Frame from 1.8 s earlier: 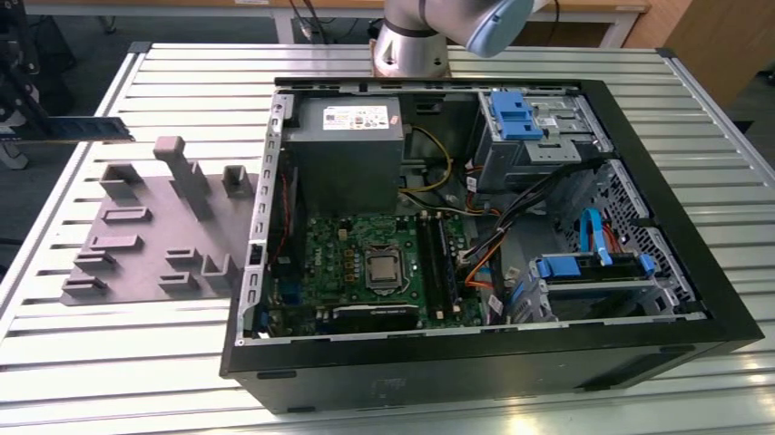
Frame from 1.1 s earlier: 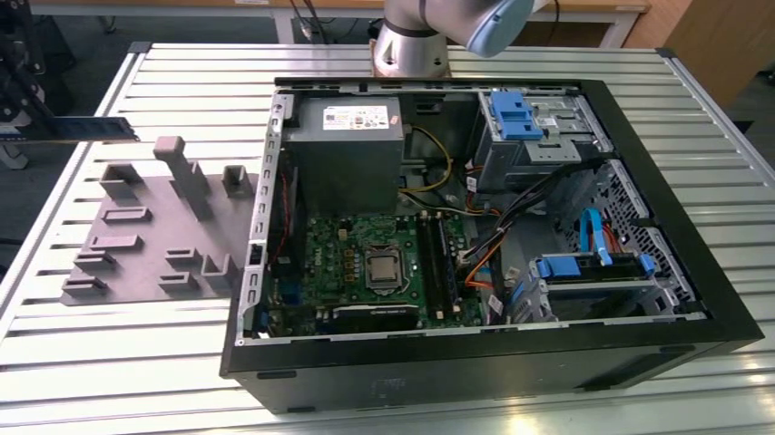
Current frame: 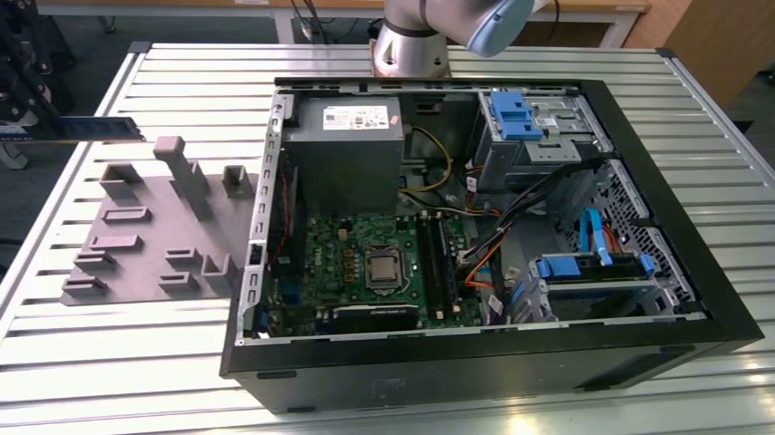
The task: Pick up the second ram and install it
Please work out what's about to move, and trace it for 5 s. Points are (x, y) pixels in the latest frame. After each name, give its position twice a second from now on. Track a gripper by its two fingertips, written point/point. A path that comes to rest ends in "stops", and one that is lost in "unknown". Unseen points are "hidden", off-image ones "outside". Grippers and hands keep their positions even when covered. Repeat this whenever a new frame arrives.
blue RAM stick: (57, 129) (65, 129) (74, 129) (82, 129) (90, 129) (100, 129) (109, 129) (122, 128) (138, 128) (155, 128) (170, 127)
gripper: (52, 135)/(50, 138) (57, 135)/(56, 138) (68, 135)/(67, 138) (78, 135)/(76, 138) (86, 135)/(85, 138) (94, 134)/(92, 138) (102, 134)/(100, 137) (113, 134)/(112, 137) (128, 134)/(127, 137) (146, 134)/(144, 137) (162, 133)/(161, 136)

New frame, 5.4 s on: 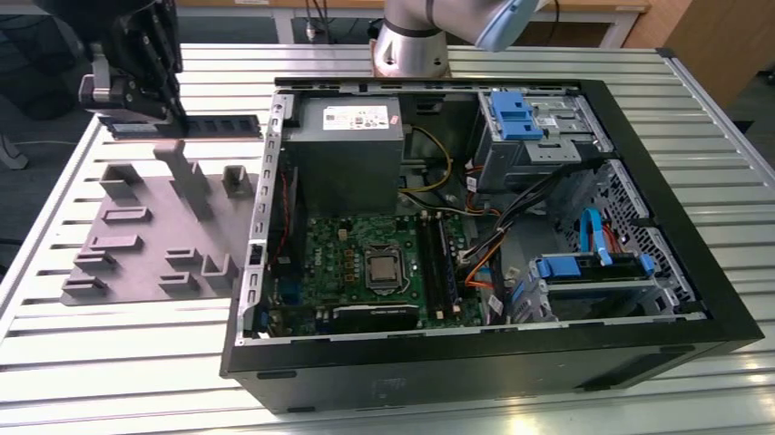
blue RAM stick: (182, 127) (192, 127) (202, 127) (212, 127) (223, 127) (235, 127) (246, 127) (258, 127) (269, 127) (281, 127) (293, 126)
gripper: (174, 133)/(173, 136) (185, 133)/(184, 136) (193, 133)/(192, 136) (203, 133)/(202, 136) (213, 133)/(213, 136) (224, 133)/(223, 136) (235, 133)/(235, 136) (247, 132)/(246, 135) (259, 132)/(258, 135) (270, 132)/(270, 135) (282, 132)/(282, 135)

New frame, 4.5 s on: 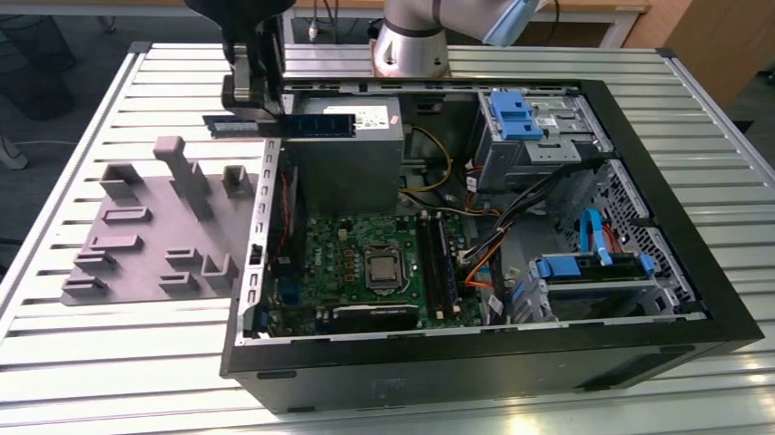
blue RAM stick: (281, 127) (293, 126) (306, 126) (318, 126) (329, 126) (340, 126) (353, 126) (365, 126) (377, 126) (390, 126) (402, 126)
gripper: (270, 132)/(270, 135) (282, 132)/(282, 135) (294, 132)/(294, 135) (306, 132)/(306, 135) (318, 131)/(317, 134) (329, 131)/(329, 134) (342, 131)/(342, 134) (353, 131)/(353, 134) (364, 131)/(364, 134) (376, 131)/(376, 134) (390, 130)/(390, 133)

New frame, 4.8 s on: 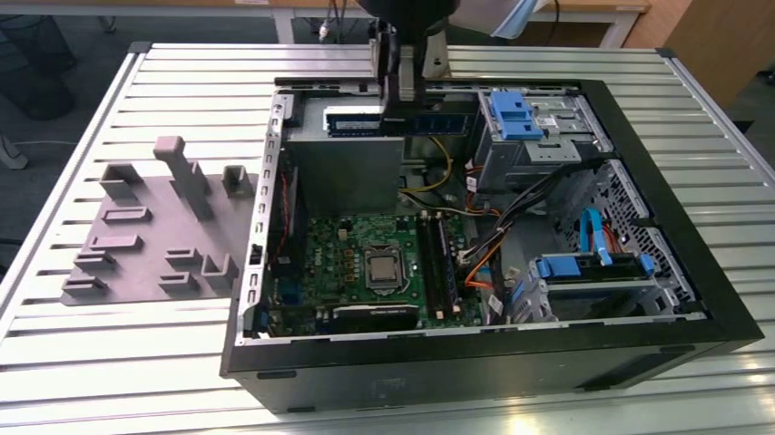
blue RAM stick: (398, 126) (408, 125) (417, 125) (426, 125) (430, 124) (431, 125) (432, 126) stops
gripper: (384, 131)/(384, 134) (399, 130)/(400, 133) (415, 130)/(416, 133) (418, 130)/(419, 133) stops

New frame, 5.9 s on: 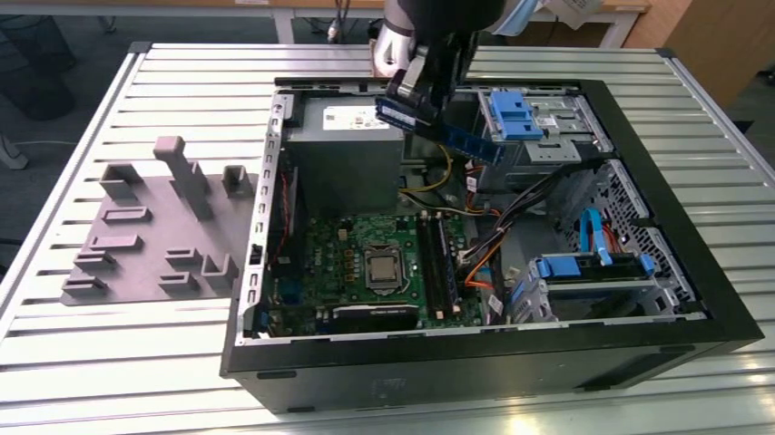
gripper: (426, 133)/(424, 136) (427, 134)/(425, 137) (428, 135)/(426, 138) (429, 136)/(427, 138) (430, 137)/(427, 139) (431, 138)/(428, 140) (432, 140)/(429, 141) (433, 141)/(429, 142) stops

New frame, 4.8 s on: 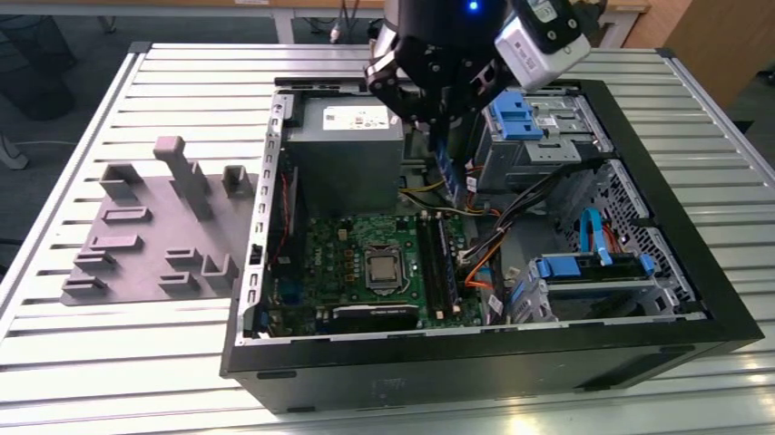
blue RAM stick: (436, 140) (434, 143) (432, 147) (431, 153) (432, 159) (435, 166) (436, 173) (437, 180) stops
gripper: (434, 146)/(430, 146) (432, 149)/(428, 149) (427, 152)/(423, 152) (426, 158)/(423, 158) (428, 162)/(424, 162) (431, 165)/(427, 165) (431, 171)/(428, 171) (430, 177)/(427, 177) stops

